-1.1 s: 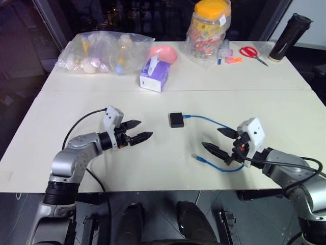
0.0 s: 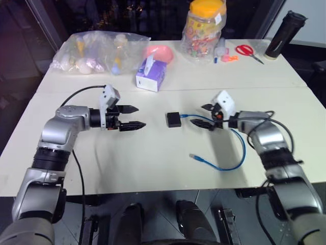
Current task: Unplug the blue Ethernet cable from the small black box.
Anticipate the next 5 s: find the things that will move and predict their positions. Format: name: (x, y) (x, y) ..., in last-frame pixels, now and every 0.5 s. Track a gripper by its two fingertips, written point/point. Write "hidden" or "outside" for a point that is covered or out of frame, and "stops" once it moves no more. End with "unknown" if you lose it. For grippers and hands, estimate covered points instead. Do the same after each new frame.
small black box: (174, 119) (172, 118) (175, 105) (173, 87) (170, 89) (166, 84) (170, 88) (173, 91) (169, 90) (156, 86) (176, 97)
blue Ethernet cable: (221, 143) (219, 142) (221, 137) (218, 125) (216, 125) (212, 118) (221, 121) (229, 124) (235, 127) (246, 132) (244, 143)
left gripper: (139, 110)/(146, 125) (139, 116)/(148, 129) (155, 100)/(164, 109) (173, 89)/(178, 94) (175, 86)/(178, 88) (172, 80)/(174, 82) (175, 84)/(178, 85) (178, 86)/(181, 88) (176, 85)/(178, 86) (161, 82)/(164, 83) (181, 94)/(184, 98)
right gripper: (201, 107)/(190, 120) (183, 110)/(179, 118) (185, 101)/(185, 104) (185, 80)/(184, 85) (188, 81)/(184, 86) (200, 82)/(184, 86) (190, 80)/(182, 83) (183, 78)/(180, 80) (193, 77)/(190, 77) (226, 75)/(223, 74) (232, 95)/(221, 91)

